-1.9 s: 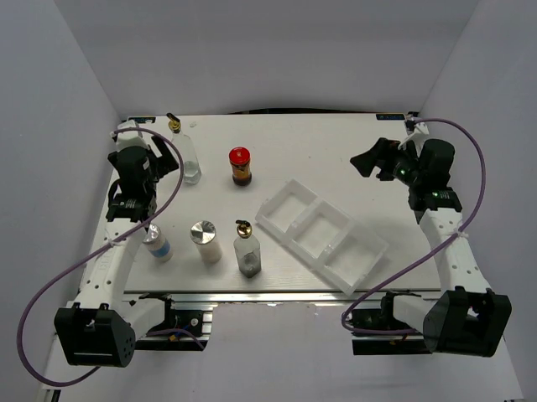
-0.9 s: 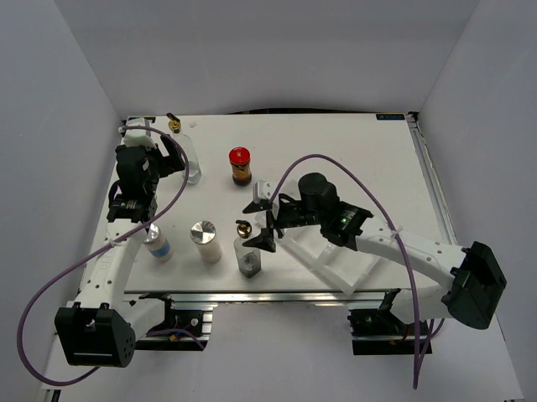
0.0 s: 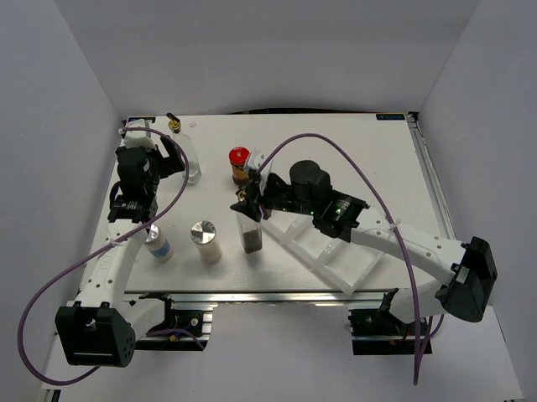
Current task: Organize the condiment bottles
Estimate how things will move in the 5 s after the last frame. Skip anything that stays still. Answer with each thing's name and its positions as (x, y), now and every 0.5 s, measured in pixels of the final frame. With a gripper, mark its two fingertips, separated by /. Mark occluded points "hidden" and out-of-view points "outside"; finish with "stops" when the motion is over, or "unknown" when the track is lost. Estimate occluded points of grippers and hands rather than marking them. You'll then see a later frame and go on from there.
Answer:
glass bottle with dark contents: (248, 224) (279, 171) (290, 175) (297, 179) stops
clear glass bottle with gold spout: (185, 153) (185, 153) (185, 153) (185, 153) (185, 153) (186, 153) (188, 152) (188, 150) (188, 148) (189, 149) (195, 145)
robot's left gripper: (150, 157)/(178, 150) (150, 158)/(179, 151) (156, 152)/(183, 146) (158, 143)/(185, 137) (164, 142)/(189, 136) (171, 140)/(188, 136) (171, 133)/(183, 131) (167, 132)/(189, 128) (173, 126)/(189, 123) (178, 122)/(189, 121) (193, 107)/(204, 112)
robot's right gripper: (231, 204)/(235, 192) (261, 145)/(270, 135) (278, 146)/(288, 140) (291, 151)/(301, 147) (287, 148)/(309, 141) (289, 143)/(316, 133) (308, 146)/(337, 137) (313, 148)/(343, 139) (316, 149)/(346, 140) (322, 153)/(353, 146) (334, 153)/(366, 148)

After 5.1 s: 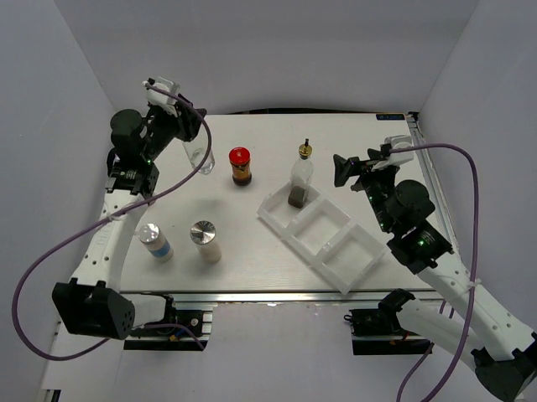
clear glass bottle with gold spout: (196, 144) (239, 163) (272, 182) (280, 187) (283, 190) stops
robot's left gripper: (194, 104)/(206, 110) (245, 122)/(254, 130) (284, 150)/(291, 158) (292, 155)/(300, 163) (294, 158)/(303, 165) (292, 161)/(304, 170) (285, 161)/(306, 175) (271, 157)/(295, 172) (227, 167)/(256, 172) (216, 156)/(243, 157) (224, 152)/(249, 155)
robot's right gripper: (336, 154)/(368, 148) (348, 157)/(381, 156) (351, 159)/(384, 159) (353, 161)/(386, 160) (353, 161)/(386, 161) (350, 162)/(383, 161) (348, 163)/(381, 161) (341, 167)/(373, 164) (362, 167)/(391, 171) (364, 170)/(393, 176) (361, 171)/(389, 176)

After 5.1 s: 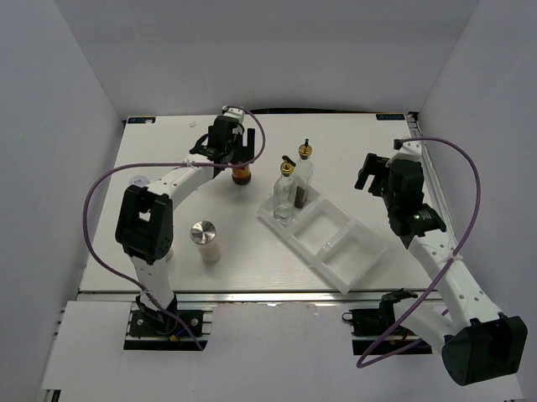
red-lidded sauce jar: (240, 165) (237, 165) (224, 177) (257, 198) (294, 216) (322, 219) (324, 215) stops
robot's left gripper: (224, 152)/(249, 154) (227, 156)/(247, 157) (212, 169)/(234, 169) (249, 210)/(270, 218) (285, 220)/(305, 233) (317, 202)/(336, 216) (318, 199)/(336, 212) (322, 196)/(340, 209) (323, 194)/(346, 209) (316, 196)/(339, 212) (264, 183)/(293, 190)
robot's right gripper: (361, 171)/(389, 176) (361, 170)/(390, 175) (360, 173)/(389, 177) (359, 173)/(387, 176) (360, 173)/(389, 177) (362, 174)/(391, 178) (362, 174)/(391, 178) (362, 175)/(390, 179) (360, 176)/(389, 180) (359, 177)/(387, 180) (345, 179)/(372, 175)

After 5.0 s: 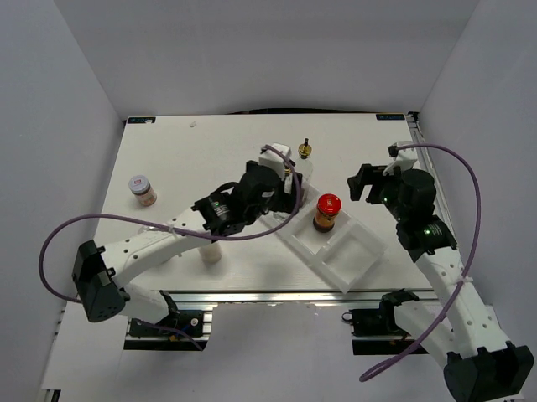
silver-lidded white shaker: (206, 242) (206, 242) (206, 242) (206, 241) (230, 243) (306, 238) (349, 236) (359, 234) stops
robot's left gripper: (270, 185)/(299, 193) (175, 181)/(202, 169) (137, 200)/(157, 178) (135, 204)/(155, 181) (139, 203)/(159, 181) (146, 198)/(166, 177) (147, 198)/(168, 177) (151, 200)/(171, 179) (154, 201)/(174, 180) (150, 201)/(171, 181) (137, 230)/(161, 212)
robot's right gripper: (348, 179)/(375, 176) (261, 257)/(266, 226) (214, 253)/(220, 225) (194, 244)/(201, 219) (214, 247)/(223, 224) (298, 228)/(320, 216) (347, 223)/(375, 223) (350, 219)/(375, 221) (347, 215)/(376, 218) (352, 198)/(383, 202) (349, 192)/(380, 195)

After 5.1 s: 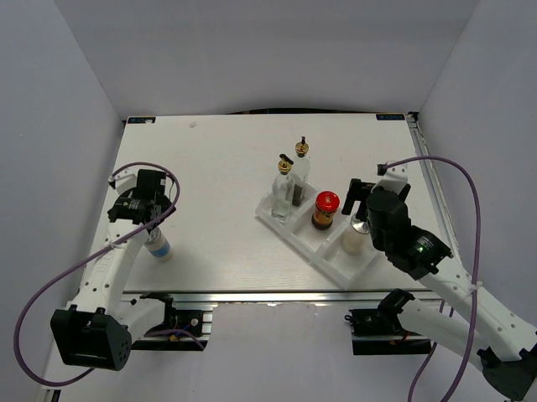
blue-labelled shaker: (156, 242) (162, 237) (180, 223) (256, 233) (310, 240) (344, 242) (347, 249) (347, 253) (348, 256) stops
robot's left gripper: (136, 231)/(160, 213) (136, 243)/(161, 227) (159, 225)/(179, 215) (238, 220)/(259, 225) (309, 226)/(326, 243) (339, 226)/(354, 245) (343, 229)/(356, 247) (336, 218)/(356, 240) (327, 204)/(349, 226) (259, 173)/(289, 180) (133, 190)/(154, 170)
robot's right gripper: (349, 192)/(380, 195) (349, 193)/(380, 196) (353, 193)/(384, 196) (365, 193)/(396, 201) (379, 196)/(410, 208) (388, 196)/(418, 211) (395, 198)/(425, 214) (390, 199)/(419, 214) (384, 199)/(414, 212) (377, 192)/(406, 204) (389, 174)/(416, 187)

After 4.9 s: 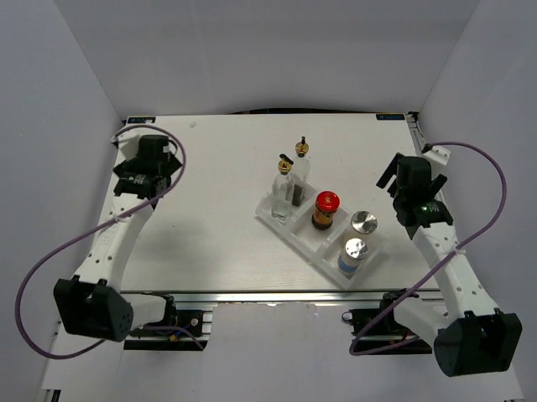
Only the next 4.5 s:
small white-lidded spice jar: hidden (143, 191) (143, 191) (162, 194) (215, 210) (264, 233) (297, 224) (311, 222) (310, 227) (310, 229)
robot's left gripper: (143, 182)/(167, 163) (131, 194)/(150, 176) (126, 192)/(142, 176) (149, 192)/(163, 180) (205, 200)/(224, 194) (256, 221)/(276, 227) (293, 206)/(312, 216) (306, 205)/(323, 215) (301, 209)/(325, 221) (301, 198)/(327, 212)
robot's right gripper: (389, 177)/(416, 190) (387, 171)/(414, 183) (380, 171)/(407, 181) (377, 171)/(404, 181) (370, 171)/(396, 180) (370, 168)/(397, 177) (371, 169)/(397, 178) (373, 169)/(400, 178) stops

